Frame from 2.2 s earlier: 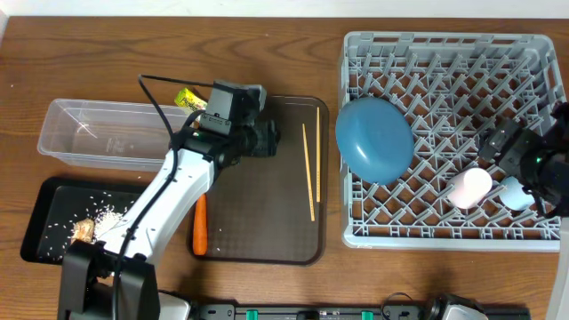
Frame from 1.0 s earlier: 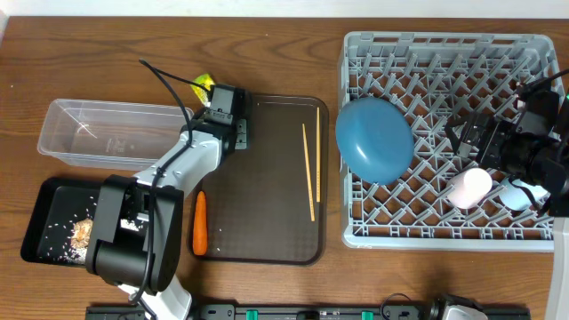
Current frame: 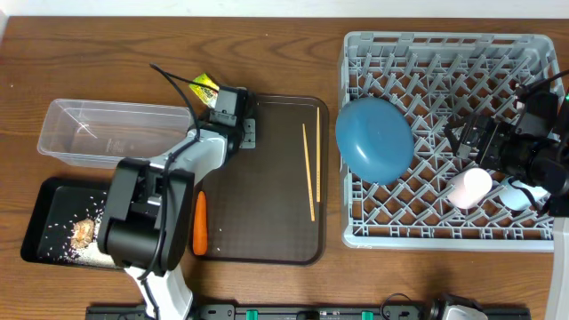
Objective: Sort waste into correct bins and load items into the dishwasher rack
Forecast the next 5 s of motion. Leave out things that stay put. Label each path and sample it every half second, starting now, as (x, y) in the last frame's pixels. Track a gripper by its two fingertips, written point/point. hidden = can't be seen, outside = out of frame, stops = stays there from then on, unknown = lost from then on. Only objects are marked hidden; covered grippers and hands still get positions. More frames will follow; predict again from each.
yellow foil wrapper: (212, 98) (212, 106) (215, 110) (218, 115) (220, 116) (220, 116) hidden hidden (229, 108) (239, 101) (165, 105)
robot's left gripper: (237, 129)/(246, 129) (243, 146)/(244, 146) (211, 131)/(212, 131) (173, 115)/(174, 114) (138, 120)/(152, 115) (212, 129)/(236, 126) (212, 134)/(235, 130) (204, 135)/(226, 130) (212, 131)/(221, 129) (222, 116)/(223, 116) (143, 135)/(144, 135)

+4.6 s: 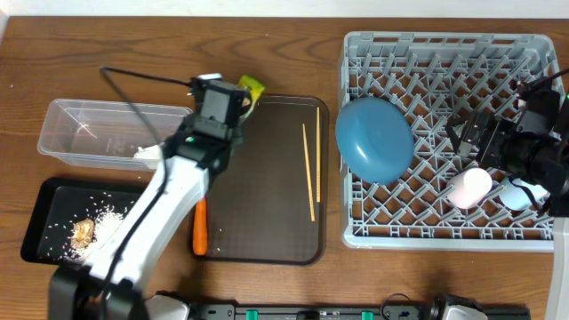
yellow foil wrapper: (242, 100) (146, 106) hidden hidden hidden (147, 135) stops
orange carrot: (200, 223) (200, 223) (200, 223) (200, 223) (200, 223) (200, 223) (200, 223) (204, 223) (206, 226) (179, 212) (126, 209)
robot's left gripper: (212, 118)/(213, 118) (133, 136)/(134, 136) (130, 151)/(132, 148) (134, 146)/(149, 129) (176, 188)/(209, 178) (191, 220)/(220, 216) (195, 230)/(217, 227) (202, 228)/(221, 225) (207, 228)/(217, 227) (183, 209)/(192, 205) (129, 211)/(133, 203)

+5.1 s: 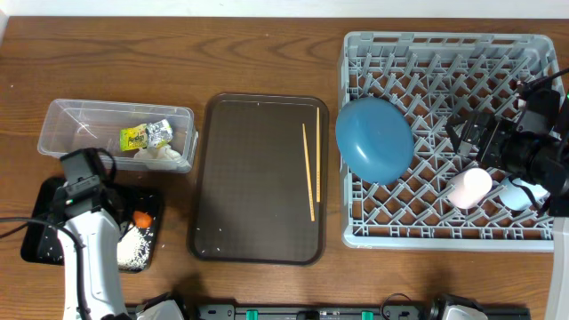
wooden chopstick: (308, 172) (308, 172) (308, 172) (308, 172) (305, 173) (300, 173) (297, 163) (395, 138) (437, 144) hidden hidden
robot's left gripper: (122, 215)/(125, 206) (113, 224)/(124, 199) (140, 155)/(173, 139) (133, 167)/(178, 154) stops
robot's right gripper: (452, 125)/(499, 140) (450, 127)/(497, 141) (357, 136)/(398, 126) (285, 161)/(310, 154) (287, 162)/(308, 161) (297, 161)/(300, 161) (294, 150)/(294, 150) (407, 121)/(407, 121) (444, 129)/(444, 129) (398, 126)/(428, 122) (288, 139)/(311, 135)

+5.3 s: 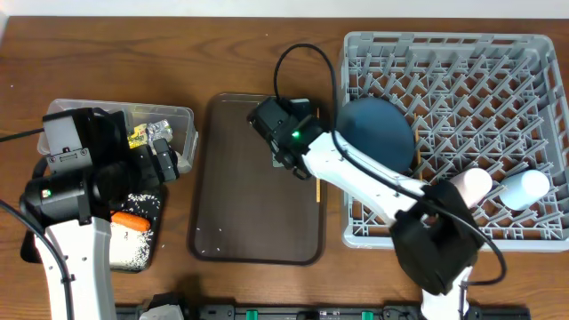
wooden chopstick: (318, 155) (318, 155) (307, 154) (298, 131) (408, 106) (437, 130) (433, 150) stops
robot's right gripper: (289, 146)/(308, 145) (302, 149)/(320, 151) (305, 153)/(307, 153) (299, 138)/(299, 138) (424, 102)/(424, 102) (439, 133)/(439, 133) (394, 117)/(429, 116) (353, 131)/(397, 116) (434, 127)/(501, 119) (446, 171)/(503, 175) (437, 174)/(488, 180)

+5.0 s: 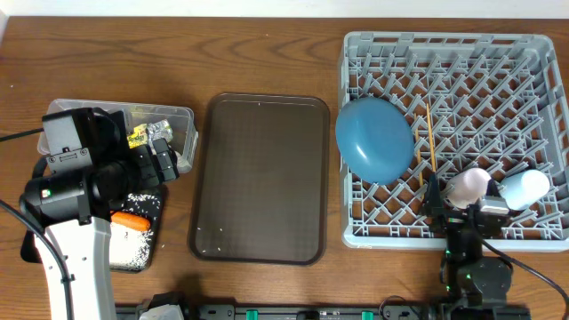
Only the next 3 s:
robot's left gripper: (132, 167)/(177, 154) (132, 167)/(177, 154) (132, 167)/(177, 154) (139, 131)/(194, 139) (141, 173)/(196, 180) (158, 175)/(207, 181) (158, 179)/(206, 183)

